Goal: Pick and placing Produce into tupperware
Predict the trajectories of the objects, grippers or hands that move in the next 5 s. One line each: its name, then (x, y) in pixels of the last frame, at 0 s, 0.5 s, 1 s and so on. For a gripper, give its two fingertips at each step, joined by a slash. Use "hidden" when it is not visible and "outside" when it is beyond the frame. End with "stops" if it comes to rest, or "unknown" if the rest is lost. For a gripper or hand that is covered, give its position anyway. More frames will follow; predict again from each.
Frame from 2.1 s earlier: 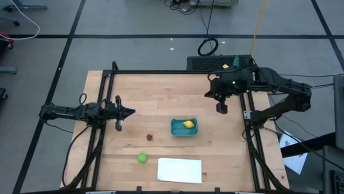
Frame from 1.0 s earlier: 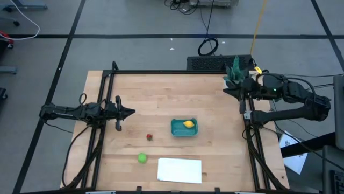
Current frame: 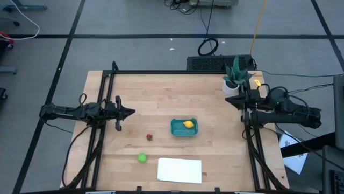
robot's left gripper: (135, 111)/(135, 112) (135, 111)/(135, 112) (135, 111)/(135, 112) (136, 112)/(136, 113) (136, 113)/(136, 114) (135, 111)/(135, 112) (133, 108)/(133, 109) (144, 108)/(144, 109) (149, 113)/(149, 114) (152, 112)/(151, 113) (156, 114)/(156, 115)
robot's right gripper: (226, 99)/(226, 99) (221, 101)/(221, 101) (217, 106)/(217, 106) (213, 108)/(213, 108) stops

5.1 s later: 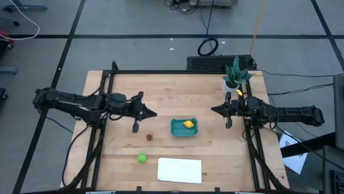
robot's left gripper: (157, 114)/(157, 116) (158, 120)/(158, 121) (157, 122)/(156, 123) (155, 126)/(155, 127) (151, 127)/(151, 128) (149, 126)/(149, 127) (149, 125)/(149, 126) (150, 121)/(148, 128) (153, 124)/(148, 133) (155, 125)/(149, 134) (154, 129)/(149, 137)

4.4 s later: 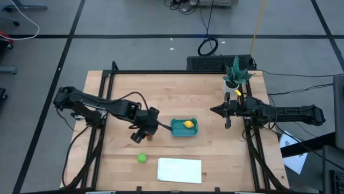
robot's left gripper: (156, 125)/(151, 134) (155, 128)/(149, 137) (153, 131)/(148, 139) (152, 131)/(147, 140) (152, 132)/(147, 140) (153, 132)/(148, 140) (153, 133)/(148, 142) stops

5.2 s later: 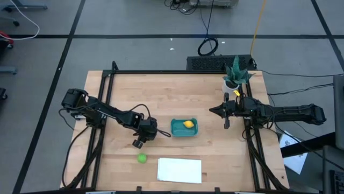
red strawberry: hidden hidden hidden (151, 128) (150, 123) (150, 119) (149, 112) (149, 107) (150, 104) (155, 103) (160, 102)
robot's left gripper: (153, 135)/(150, 140) (153, 135)/(150, 140) (154, 129)/(151, 134) (152, 124)/(150, 130) (152, 119)/(150, 126) (151, 115)/(149, 122) (150, 107)/(148, 114) (148, 103)/(147, 109) (149, 101)/(149, 108) (155, 101)/(155, 107) (161, 100)/(160, 106)

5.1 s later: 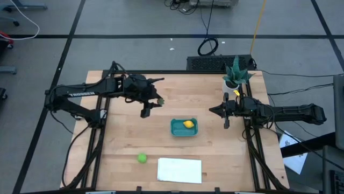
red strawberry: (161, 101) (168, 101) (176, 101) (183, 101) (183, 104) (182, 107) (182, 110) (182, 113) (181, 116) (179, 118) hidden
robot's left gripper: (163, 99)/(162, 105) (173, 96)/(172, 103) (184, 98)/(183, 104) (185, 99)/(184, 105) (183, 103)/(182, 109) (184, 105)/(183, 111) (184, 109)/(183, 115) (183, 111)/(183, 117) (182, 111)/(181, 117) (180, 116)/(180, 122) (181, 121)/(180, 126)

